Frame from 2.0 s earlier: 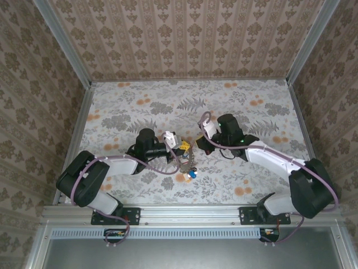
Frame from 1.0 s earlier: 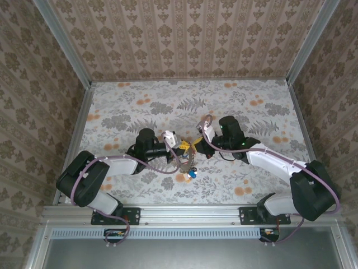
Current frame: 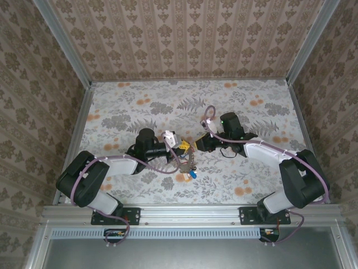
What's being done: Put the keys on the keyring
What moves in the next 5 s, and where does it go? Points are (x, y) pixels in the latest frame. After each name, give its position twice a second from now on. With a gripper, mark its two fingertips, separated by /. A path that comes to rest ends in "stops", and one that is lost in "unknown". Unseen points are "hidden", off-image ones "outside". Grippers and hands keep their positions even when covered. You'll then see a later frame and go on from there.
large metal keyring with tagged keys: (186, 158) (187, 157) (187, 157) (187, 157) (191, 157) (193, 157) stops

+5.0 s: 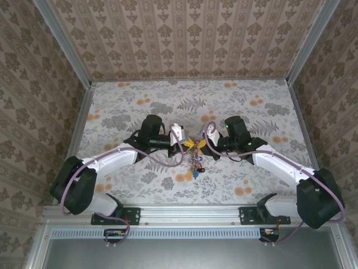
key with red tag: (196, 151) (197, 150) (198, 149) (198, 149) (198, 149) (198, 148) (201, 147) (201, 147) (202, 150) (208, 155) (217, 162)
robot's left gripper: (193, 145)/(193, 145) (194, 141)/(194, 144) (193, 139)/(193, 146) (193, 141)/(193, 148) (193, 145)/(193, 145) (195, 145)/(195, 145) (198, 146)/(198, 146) (198, 145)/(198, 145) (198, 145)/(198, 145) (206, 150)/(206, 150) (206, 145)/(206, 150)
robot's right gripper: (198, 147)/(198, 146) (199, 144)/(199, 144) (199, 145)/(199, 145) (198, 145)/(198, 145) (198, 145)/(198, 144) (200, 146)/(201, 144) (207, 141)/(207, 141) (203, 139)/(204, 138) (202, 143)/(203, 142) (224, 132)/(229, 133) (238, 125)/(252, 127)

